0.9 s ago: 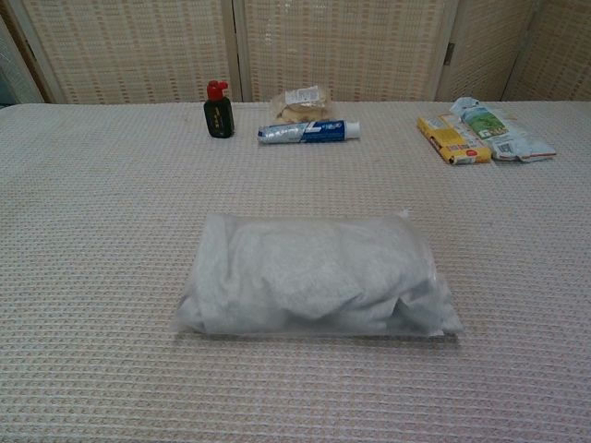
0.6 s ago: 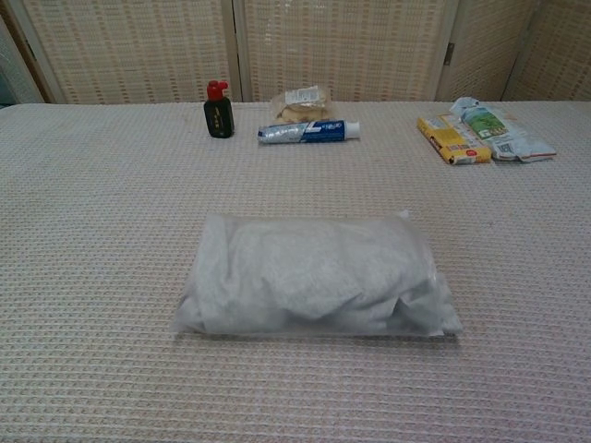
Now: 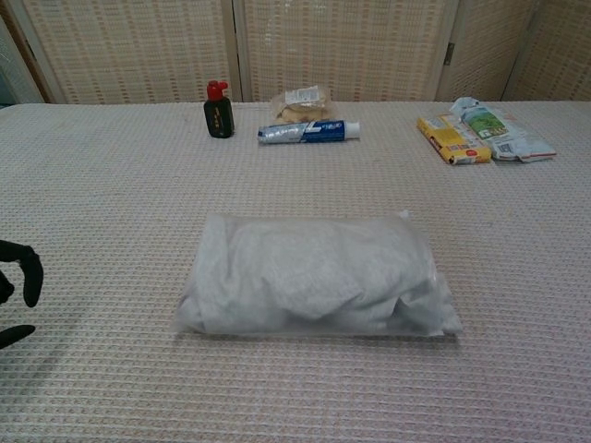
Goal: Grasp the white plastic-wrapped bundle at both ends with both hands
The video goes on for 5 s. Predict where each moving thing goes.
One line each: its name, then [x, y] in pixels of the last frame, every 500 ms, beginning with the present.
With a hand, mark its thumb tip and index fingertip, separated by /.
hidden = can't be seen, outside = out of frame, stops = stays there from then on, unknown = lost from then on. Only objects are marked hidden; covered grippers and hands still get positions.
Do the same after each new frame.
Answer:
translucent white plastic bag: [315, 276] [315, 276] [315, 276] [315, 276] [316, 275] [321, 271] [319, 269] [319, 268] [320, 265] [320, 261] [300, 262]
folded light gray garment: [318, 276] [318, 276] [318, 276] [318, 276] [319, 275] [324, 271] [322, 269] [322, 268] [323, 265] [324, 262] [329, 269]
left robot hand: [34, 328]/[30, 305] [131, 334]/[140, 293] [185, 346]/[196, 304] [198, 337]/[205, 309] [198, 323]/[200, 317] [204, 314]/[205, 309] [200, 307]/[202, 301] [202, 295]/[202, 289] [203, 286]/[203, 280] [204, 278]/[203, 271] [183, 263]/[182, 256]
right robot hand: outside outside outside outside outside outside [510, 260]/[491, 242] [478, 278]/[459, 254] [447, 295]/[432, 265] [438, 289]/[432, 273] [462, 276]/[463, 267]

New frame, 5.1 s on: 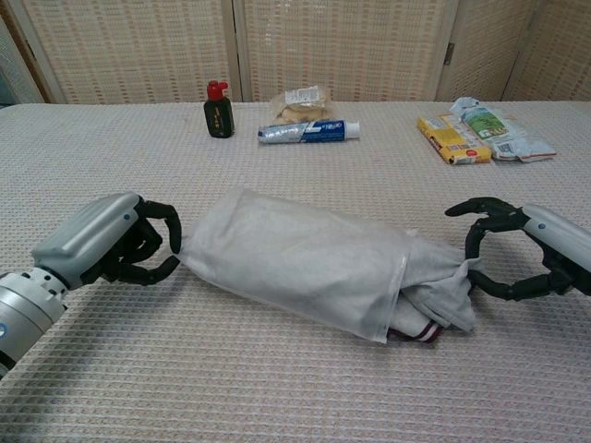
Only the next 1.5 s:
translucent white plastic bag: [295, 263] [223, 247] [182, 235] [192, 232]
folded light gray garment: [331, 270] [432, 284] [489, 275] [490, 279]
left robot hand: [177, 259]/[176, 253] [104, 236]/[103, 230] [66, 246]/[69, 228] [54, 241]/[66, 182]
right robot hand: [468, 273]/[471, 265] [589, 261]/[584, 251] outside outside

